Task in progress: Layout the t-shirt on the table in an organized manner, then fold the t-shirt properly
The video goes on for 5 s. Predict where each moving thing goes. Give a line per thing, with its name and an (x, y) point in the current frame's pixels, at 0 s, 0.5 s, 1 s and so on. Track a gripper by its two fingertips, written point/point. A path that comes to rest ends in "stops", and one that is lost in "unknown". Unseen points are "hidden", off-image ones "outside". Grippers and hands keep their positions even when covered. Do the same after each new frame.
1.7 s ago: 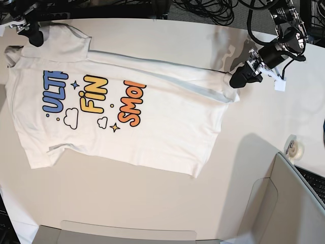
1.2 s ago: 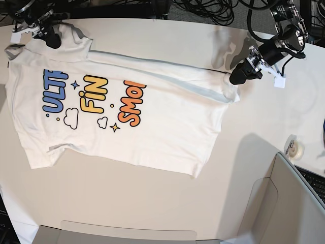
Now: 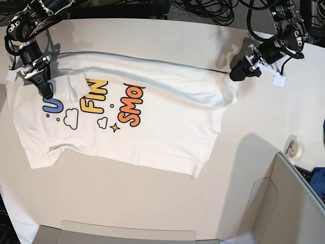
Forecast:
left gripper: (49, 98)/(51, 97) (48, 97)/(53, 91) (47, 96)/(54, 85) (46, 99)/(55, 83) (43, 119)/(52, 102) (42, 118)/(50, 103) (35, 97)/(39, 92) (31, 74)/(34, 73) (16, 71)/(19, 70) (16, 73)/(20, 72) (22, 73)/(25, 72)
right gripper: (231, 77)/(233, 80) (227, 73)/(229, 76) (223, 69)/(225, 73) (219, 67)/(222, 70) (216, 66)/(219, 70) (217, 71)/(220, 75) (219, 74)/(222, 78) (239, 77)/(241, 81) (230, 81)/(232, 85) (212, 81)/(214, 85) (199, 79)/(201, 83)

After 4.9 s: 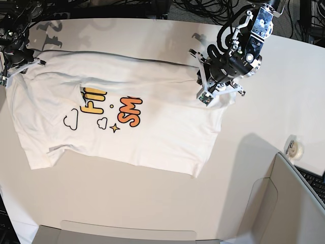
white printed t-shirt: (112, 108) (112, 106) (113, 105) (108, 93) (108, 85) (108, 85) (108, 82) stops
left gripper: (21, 74)/(24, 73) (22, 71)/(26, 70) (24, 69)/(27, 68) (20, 55)/(23, 54) (22, 46)/(25, 45) (22, 45)/(25, 44) (21, 48)/(25, 47) (17, 58)/(21, 57) (13, 102)/(16, 102) (25, 117)/(28, 117) (16, 118)/(20, 117)
right gripper: (198, 79)/(200, 83) (204, 78)/(206, 81) (210, 76)/(212, 79) (220, 59)/(223, 62) (222, 49)/(225, 52) (222, 49)/(225, 52) (221, 53)/(224, 56) (218, 59)/(221, 62) (240, 134)/(242, 137) (221, 141)/(224, 145) (210, 138)/(212, 143)

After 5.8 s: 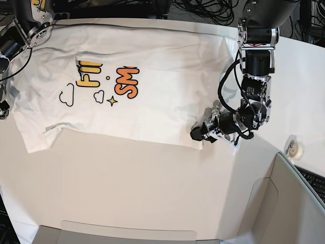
white printed t-shirt: (108, 82) (108, 82) (108, 82) (108, 81) (109, 79) (110, 72) (110, 67) (109, 62) (108, 57) stops
left gripper: (1, 119)/(6, 117) (13, 130)/(19, 129) (22, 138)/(27, 137) (23, 133)/(26, 131) (16, 122)/(19, 121) (6, 102)/(10, 102) (3, 95)/(7, 95) (2, 92)/(6, 92) (2, 88)/(5, 88) (11, 106)/(15, 105) (14, 113)/(18, 112)
right gripper: (191, 134)/(193, 139) (191, 130)/(193, 135) (191, 130)/(193, 135) (191, 128)/(193, 133) (190, 124)/(192, 127) (195, 112)/(197, 116) (196, 99)/(198, 103) (195, 86)/(197, 90) (194, 73)/(196, 76) stops

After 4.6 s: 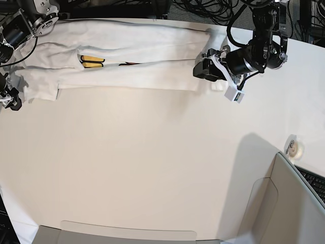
left gripper: (14, 110)/(19, 109) (14, 114)/(18, 113) (12, 111)/(17, 109) (19, 104)/(23, 103) (16, 104)/(20, 102) (9, 105)/(14, 104) (7, 103)/(12, 101) (9, 103)/(12, 101) (15, 103)/(19, 102) (18, 99)/(21, 98) (14, 98)/(18, 97)

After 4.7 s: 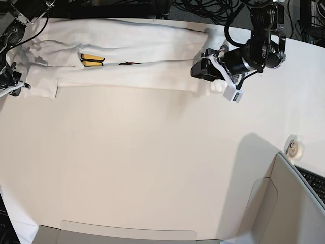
left gripper: (14, 96)/(17, 95) (14, 99)/(19, 98) (20, 100)/(24, 98) (20, 101)/(24, 100) (26, 84)/(29, 83) (32, 54)/(35, 53) (31, 50)/(35, 49) (43, 63)/(47, 63) (27, 50)/(30, 49) (9, 45)/(11, 44) (21, 56)/(25, 55)
right gripper: (191, 73)/(192, 76) (189, 72)/(191, 76) (188, 71)/(190, 74) (188, 70)/(190, 73) (188, 70)/(190, 74) (189, 71)/(191, 74) (188, 70)/(190, 73) (184, 67)/(186, 71) stops

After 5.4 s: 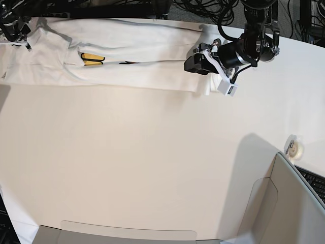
white printed t-shirt: (108, 55) (108, 55) (108, 55) (108, 55) (108, 55) (108, 55) (108, 55) (109, 55) (95, 56) (85, 56) (79, 55)
left gripper: (18, 46)/(22, 45) (19, 48)/(23, 47) (21, 50)/(25, 50) (7, 41)/(11, 41) (9, 48)/(13, 47) (9, 49)/(13, 49) (9, 50)/(14, 49) (9, 51)/(13, 50) outside outside outside
right gripper: (184, 67)/(186, 71) (184, 65)/(186, 69) (184, 64)/(186, 67) (198, 73)/(200, 76) (223, 72)/(225, 76) (220, 71)/(222, 75) (211, 68)/(213, 72) (210, 66)/(212, 69) (170, 58)/(172, 62) (126, 67)/(127, 71) (101, 65)/(103, 69)

